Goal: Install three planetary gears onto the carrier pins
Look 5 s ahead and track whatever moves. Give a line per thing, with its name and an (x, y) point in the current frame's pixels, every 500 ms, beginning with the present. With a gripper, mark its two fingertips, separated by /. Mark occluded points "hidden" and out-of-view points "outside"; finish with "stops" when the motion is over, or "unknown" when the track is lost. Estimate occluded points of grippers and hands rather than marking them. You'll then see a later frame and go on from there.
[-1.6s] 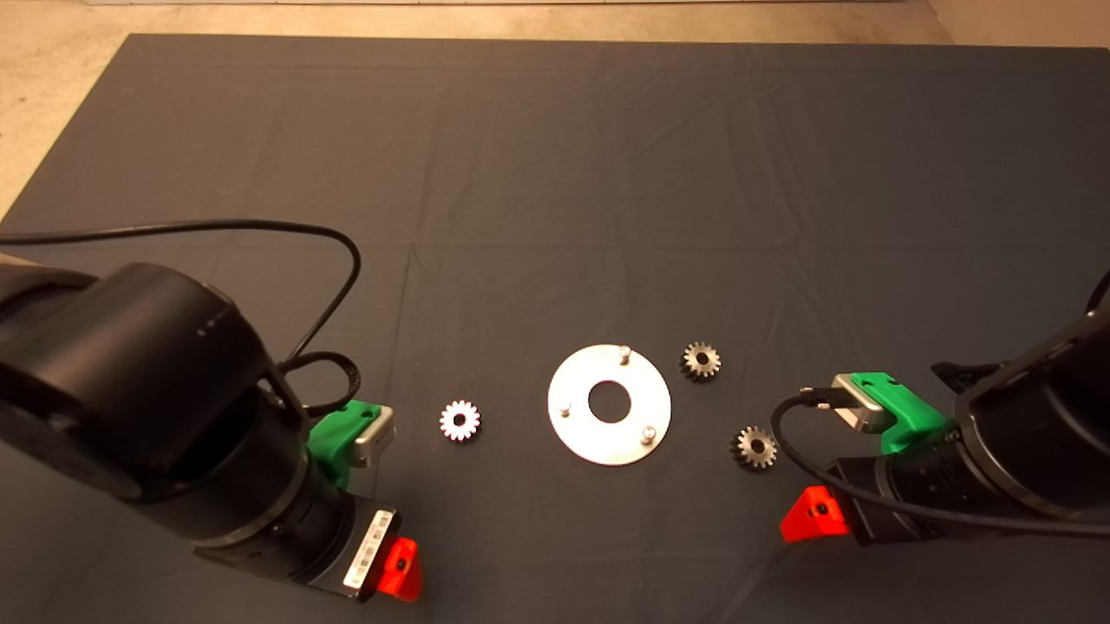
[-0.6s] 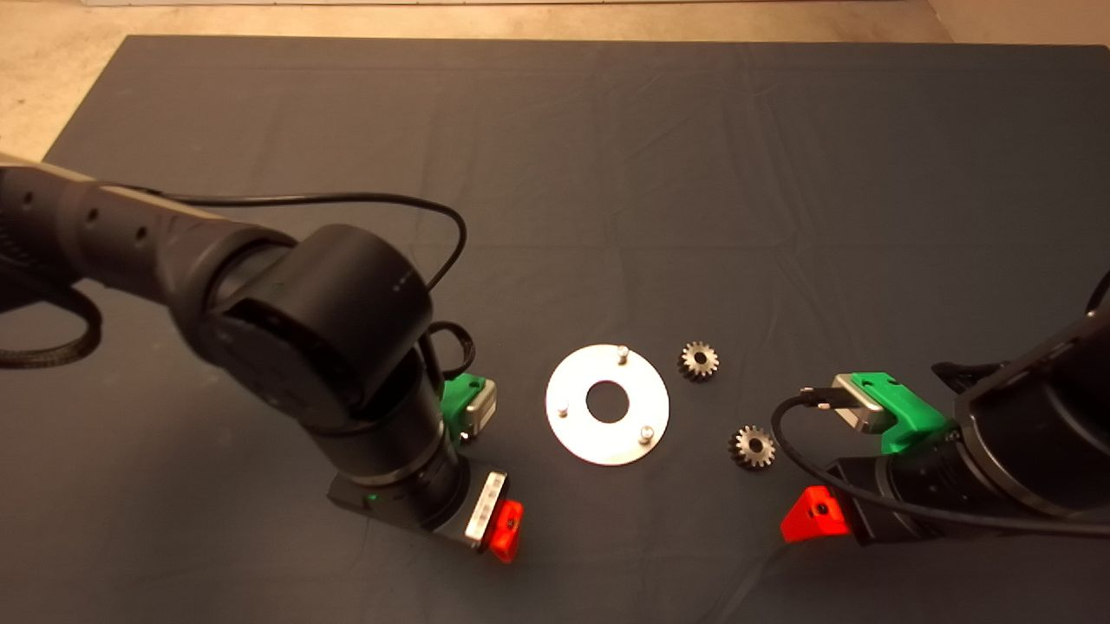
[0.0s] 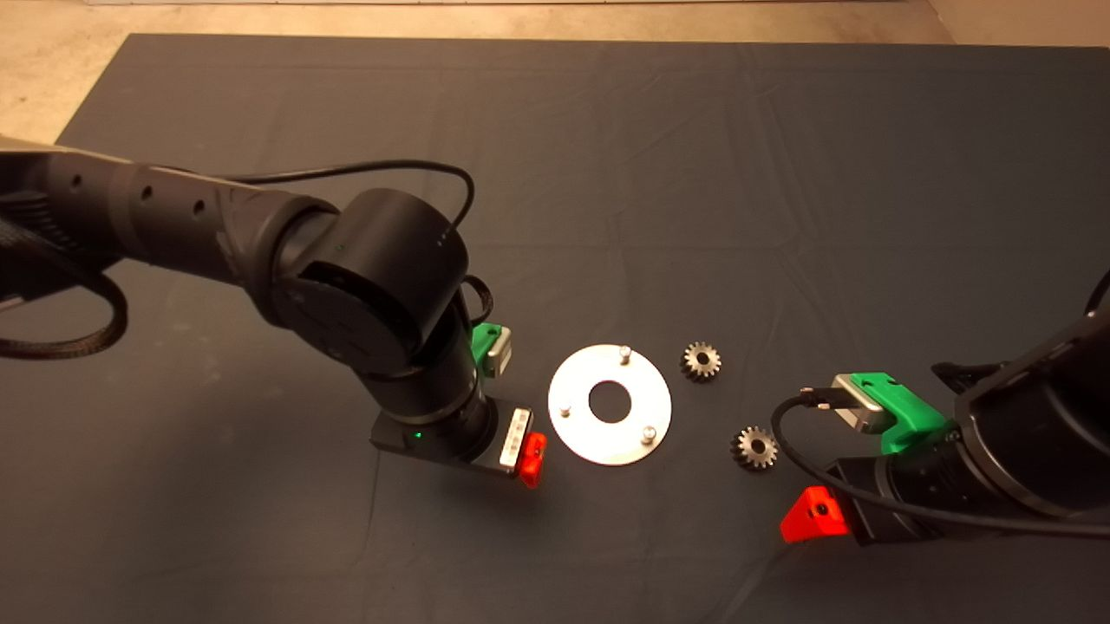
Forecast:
robot's left gripper: (426, 467)/(525, 485) (437, 436)/(530, 451) (434, 419)/(524, 434) (433, 425)/(519, 438) (434, 425)/(517, 439) (433, 429)/(515, 443) (433, 419)/(513, 434) (432, 415)/(510, 431) (434, 420)/(507, 436) stops

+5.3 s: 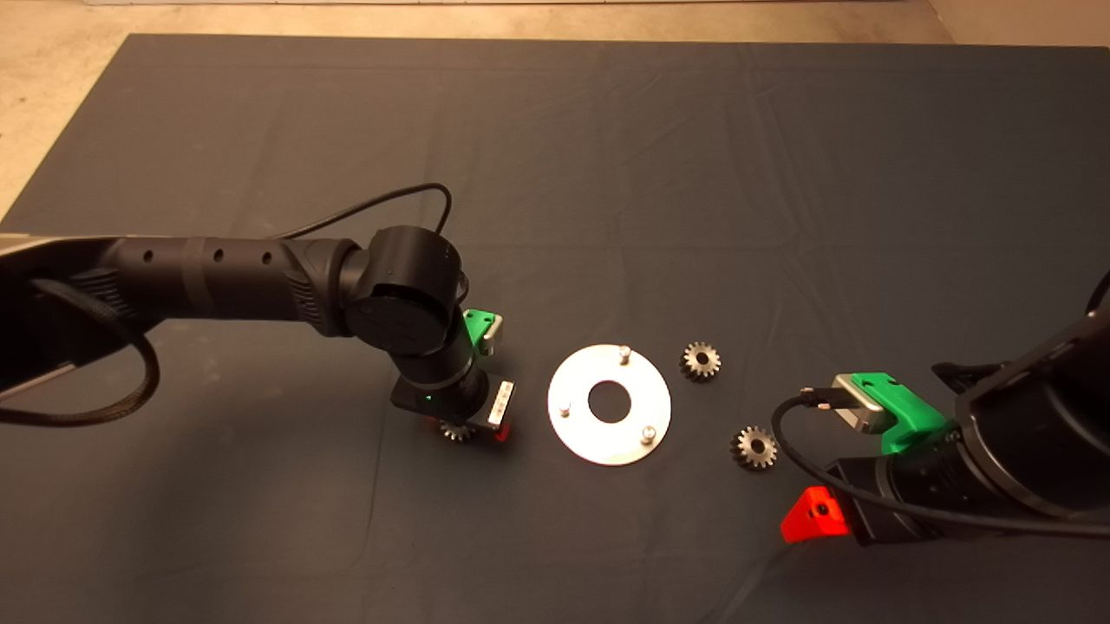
small silver gear: (460, 421) (460, 421) (460, 421) (460, 421) (460, 421) (460, 421) (460, 421) (460, 421) (462, 422) (493, 415) (530, 419)
robot's left gripper: (443, 421)/(498, 433) (446, 421)/(496, 431) (444, 418)/(494, 428) (445, 423)/(491, 431) (449, 425)/(486, 432) (450, 426)/(481, 431) (452, 426)/(480, 431) (451, 426)/(478, 431) (454, 427)/(482, 429) (486, 420)/(515, 424) (521, 424)/(550, 429)

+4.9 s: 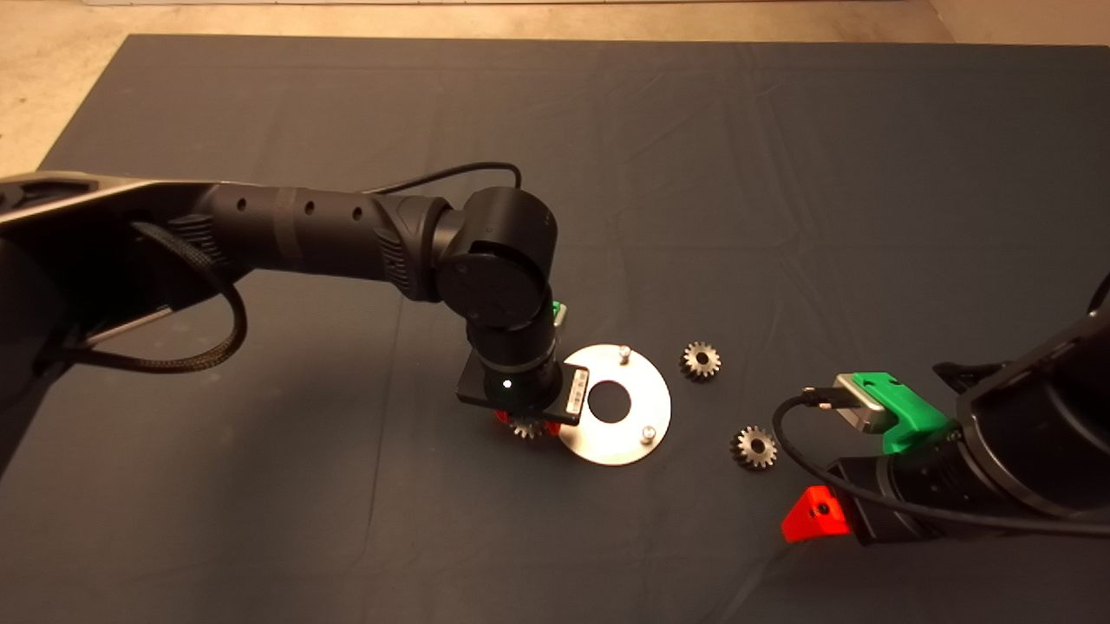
small silver gear: (527, 419) (545, 415) (554, 411) (559, 404) (564, 407) (564, 404) (565, 402) (562, 402) (565, 409) (565, 409) (557, 402)
robot's left gripper: (519, 426)/(549, 431) (538, 419)/(567, 424) (544, 414)/(573, 419) (549, 408)/(577, 413) stops

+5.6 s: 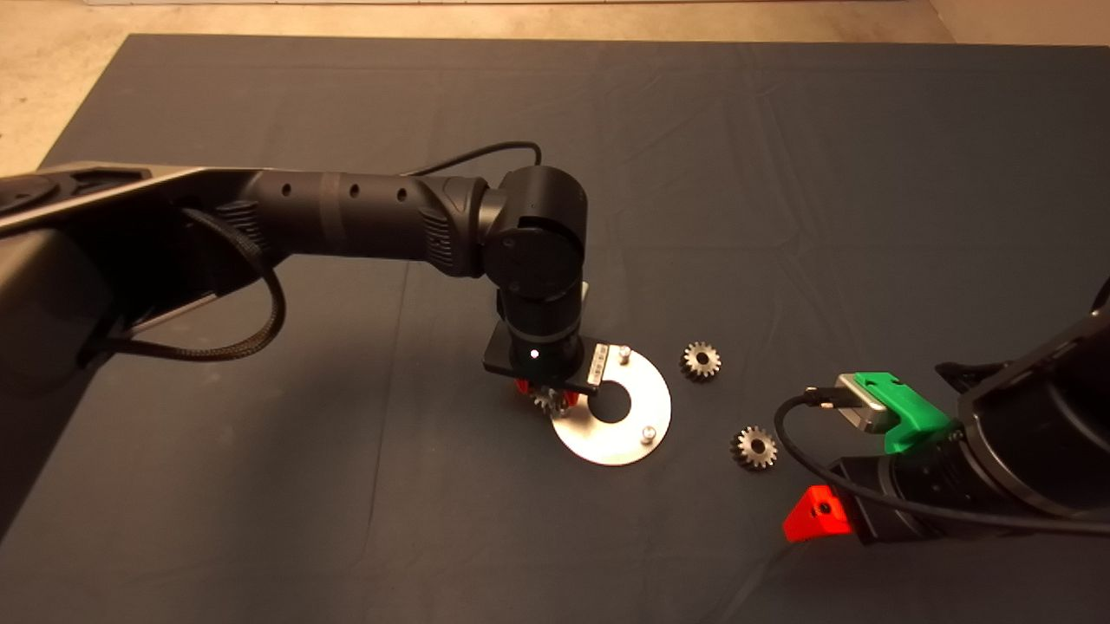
small silver gear: (546, 393) (546, 400) (562, 408) stops
robot's left gripper: (540, 396)/(568, 401) (539, 399)/(567, 405) (553, 404)/(581, 411) stops

